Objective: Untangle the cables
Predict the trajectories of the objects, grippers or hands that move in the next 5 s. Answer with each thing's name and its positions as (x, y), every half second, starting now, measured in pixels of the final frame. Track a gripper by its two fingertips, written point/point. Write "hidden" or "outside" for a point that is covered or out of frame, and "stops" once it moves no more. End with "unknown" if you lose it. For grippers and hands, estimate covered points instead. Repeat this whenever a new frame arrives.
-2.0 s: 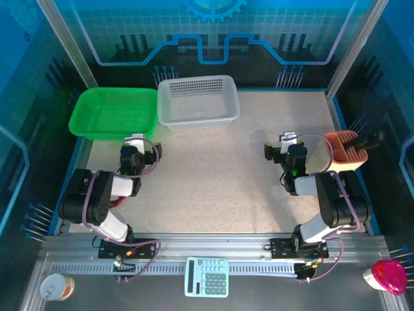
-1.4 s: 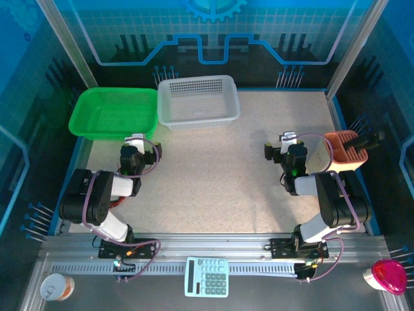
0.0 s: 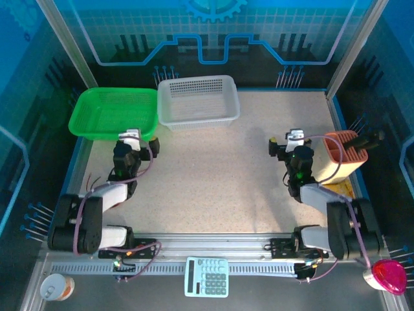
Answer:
green plastic basket: (115, 113) (115, 113) (115, 113) (115, 113) (115, 113) (119, 114) (140, 115) (159, 115) (170, 115) (174, 115) (175, 114)
white plastic basket: (198, 102) (198, 102) (198, 102) (198, 102) (198, 102) (202, 102) (222, 101) (239, 101) (250, 100) (254, 100) (255, 100)
robot's left gripper: (131, 138)/(153, 138) (112, 121)/(135, 113) (114, 183)/(129, 164) (116, 181)/(132, 163) (134, 109)/(152, 94) (149, 106)/(167, 96) (161, 112)/(177, 102) (204, 105)/(221, 96) (203, 101)/(222, 94) (184, 131)/(203, 123) (186, 138)/(204, 129)
robot's right gripper: (275, 138)/(299, 138) (287, 121)/(309, 130) (219, 167)/(239, 161) (211, 178)/(231, 169) (213, 116)/(237, 114) (233, 119)/(255, 121) (244, 119)/(266, 123) (251, 120)/(272, 126) (248, 120)/(269, 126) (237, 97)/(257, 102) (238, 108)/(257, 111)

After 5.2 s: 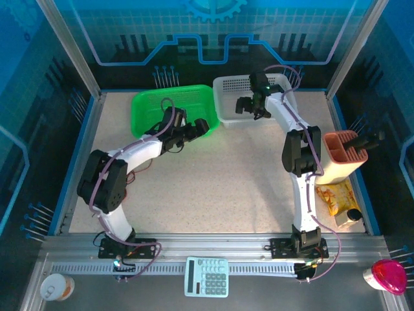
green plastic basket: (175, 113) (171, 106) stops
red and black cable bundle: (118, 185) (118, 185) (118, 185) (118, 185) (118, 185) (118, 185) (127, 183) (146, 179) (168, 175) (190, 171) (196, 170)
robot's left gripper: (189, 137)/(205, 128) (181, 128)/(197, 118) (159, 121)/(177, 110) (144, 159)/(161, 153) (145, 163)/(158, 160) (145, 165)/(154, 162) (152, 164)/(152, 164) (201, 151)/(201, 151) (215, 146)/(219, 146) (192, 139)/(209, 138) (172, 165)/(183, 163)
robot's right gripper: (240, 111)/(260, 114) (245, 114)/(265, 118) (237, 94)/(257, 97) (207, 153)/(225, 151) (211, 151)/(229, 150) (213, 151)/(232, 149) (217, 148)/(236, 146) (230, 140)/(248, 142) (233, 145)/(251, 147) (222, 160)/(239, 160) (203, 174)/(217, 172)

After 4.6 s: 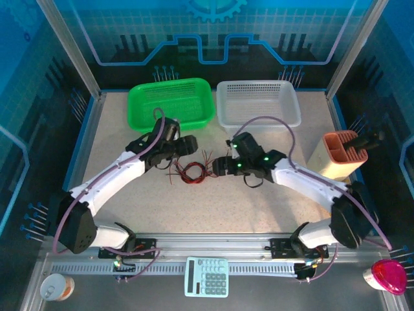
red and black cable bundle: (196, 170) (196, 170) (195, 170) (198, 164) (204, 160) (207, 159) (209, 157) (210, 156) (212, 155) (215, 154) (216, 156)
robot's left gripper: (178, 148)/(194, 144) (174, 166)/(184, 164) (182, 168)/(192, 168) (189, 165)/(190, 164) (187, 158)/(199, 156) (197, 166)/(210, 163) (192, 175)/(204, 165) (197, 173)/(206, 161) (205, 164)/(205, 163) (204, 158)/(204, 158) (205, 158)/(206, 158)
robot's right gripper: (216, 167)/(232, 166) (202, 175)/(216, 174) (202, 174)/(206, 174) (207, 159)/(207, 158) (215, 161)/(216, 161) (218, 160)/(218, 160) (218, 160)/(219, 160) (219, 157)/(219, 157) (222, 159)/(223, 159) (225, 158)/(231, 160) (222, 150)/(235, 153)

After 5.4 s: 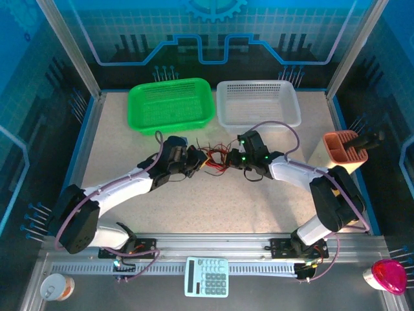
red and black cable bundle: (217, 157) (216, 156) (219, 154) (221, 155) (216, 154) (216, 154) (214, 156) (212, 160) (212, 162) stops
robot's left gripper: (207, 158)/(207, 158) (203, 155)/(203, 155) (193, 149)/(199, 137) (193, 165)/(205, 159) (201, 171)/(214, 164) (207, 165)/(210, 164) (198, 157)/(198, 157) (184, 160)/(184, 159) (184, 162)/(193, 151) (192, 176)/(205, 168) (202, 166)/(204, 164)
robot's right gripper: (228, 160)/(228, 160) (226, 156)/(227, 156) (239, 156)/(240, 157) (232, 154)/(233, 154) (229, 153)/(230, 153) (227, 153)/(228, 153) (237, 158)/(238, 158) (230, 160)/(231, 160) (228, 161)/(229, 161) (224, 159)/(225, 159) (219, 159)/(220, 159)

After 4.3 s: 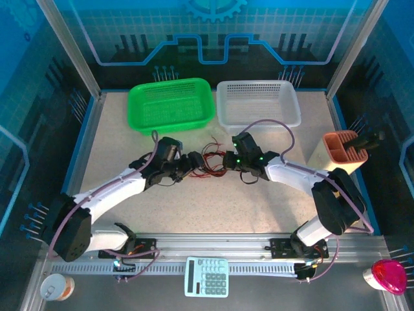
robot's left gripper: (190, 171)/(203, 162) (195, 172)/(205, 165) (201, 167)/(209, 162) (207, 166)/(207, 166) (201, 161)/(202, 160) (196, 169)/(204, 160) (191, 157)/(204, 147) (172, 163)/(189, 157) (170, 167)/(187, 162) (170, 173)/(187, 167) (170, 173)/(187, 167)
robot's right gripper: (225, 161)/(226, 161) (220, 159)/(222, 160) (220, 162)/(221, 162) (222, 160)/(223, 161) (225, 159)/(226, 160) (228, 153)/(243, 157) (230, 152)/(245, 154) (222, 159)/(235, 160) (219, 174)/(228, 173) (217, 174)/(226, 172) (217, 174)/(224, 173)

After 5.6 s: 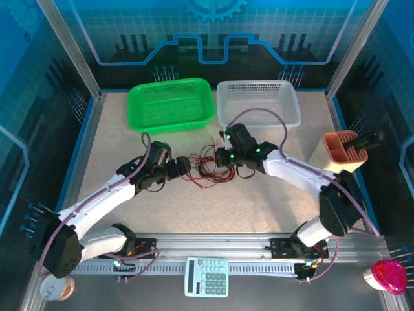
red and black cable bundle: (213, 168) (222, 161) (217, 164) (217, 161) (219, 159) (220, 158) (216, 160) (213, 162) (213, 162) (215, 161) (220, 159)
robot's left gripper: (170, 173)/(187, 166) (171, 166)/(189, 159) (174, 158)/(192, 153) (188, 152)/(204, 152) (200, 148)/(211, 149) (198, 162)/(206, 162) (199, 156)/(203, 156) (192, 154)/(203, 154) (186, 159)/(197, 159) (184, 160)/(198, 160) (187, 149)/(203, 151)
robot's right gripper: (217, 158)/(217, 158) (216, 126)/(216, 126) (210, 140)/(210, 139) (207, 135)/(207, 135) (207, 133)/(207, 133) (211, 105)/(212, 105) (218, 135)/(226, 136) (213, 171)/(226, 170) (209, 175)/(215, 176) (209, 160)/(209, 160) (205, 134)/(206, 134)

